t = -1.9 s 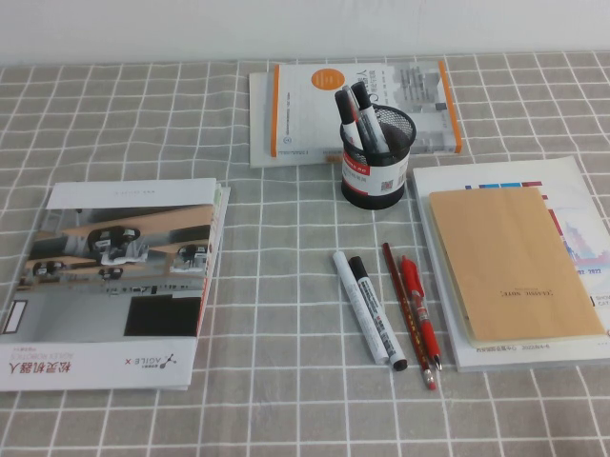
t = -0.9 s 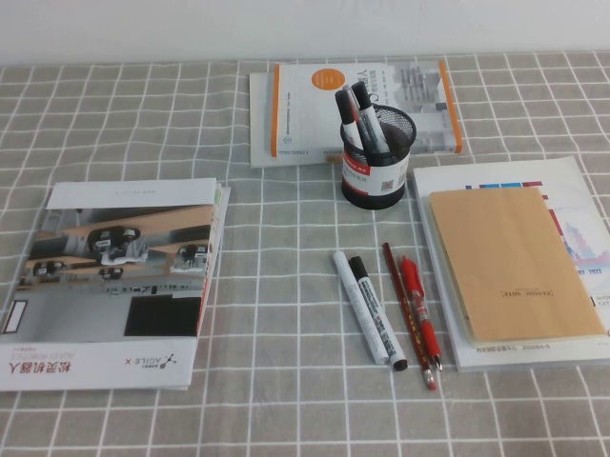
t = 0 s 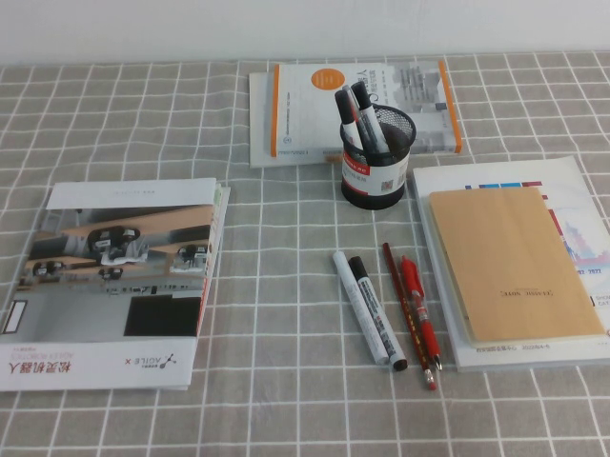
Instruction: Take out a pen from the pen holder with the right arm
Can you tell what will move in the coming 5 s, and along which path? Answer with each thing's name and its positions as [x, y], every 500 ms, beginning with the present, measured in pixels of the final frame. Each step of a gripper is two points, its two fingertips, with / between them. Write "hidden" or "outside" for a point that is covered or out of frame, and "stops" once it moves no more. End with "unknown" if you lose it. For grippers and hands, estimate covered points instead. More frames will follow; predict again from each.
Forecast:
black robot gripper: outside [583, 268]/[591, 261] [404, 193]/[414, 187] [343, 155]/[371, 143] [326, 133]/[363, 120] [326, 126]/[363, 113] [323, 123]/[361, 109] [323, 121]/[360, 108] [328, 117]/[355, 108] [336, 113]/[350, 109] [336, 113]/[350, 109]

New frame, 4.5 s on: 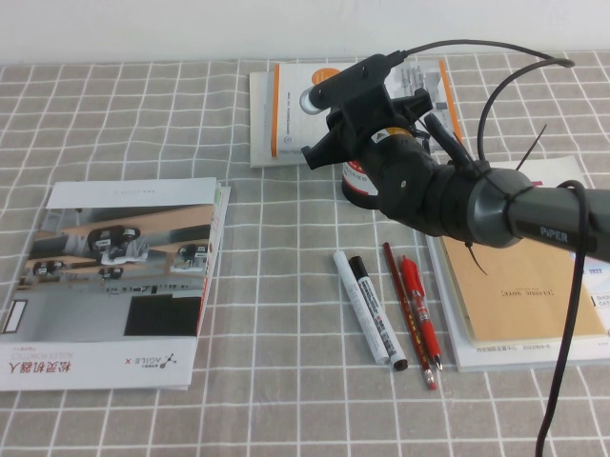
white marker with black cap: hidden hidden hidden hidden [350, 77] [347, 164] [345, 251] [339, 301] [340, 308] stops
black robot gripper: [336, 113]/[350, 109] [336, 113]/[350, 109] [335, 103]/[349, 98] [334, 50]/[348, 45] [332, 26]/[346, 21] [325, 116]/[339, 111] [317, 207]/[331, 202] [308, 259]/[322, 254] [310, 270]/[324, 264] [303, 277]/[335, 267] [320, 218]/[353, 210]

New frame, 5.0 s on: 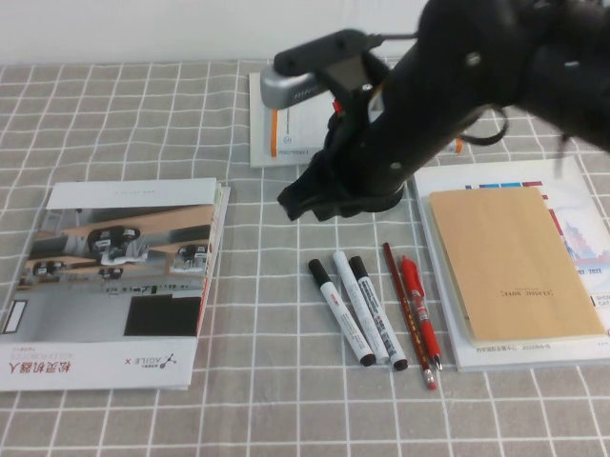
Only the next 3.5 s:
black robot gripper: [320, 218]/[353, 210] [496, 267]/[536, 252] [550, 342]/[573, 328] [604, 417]/[608, 405] outside outside outside outside

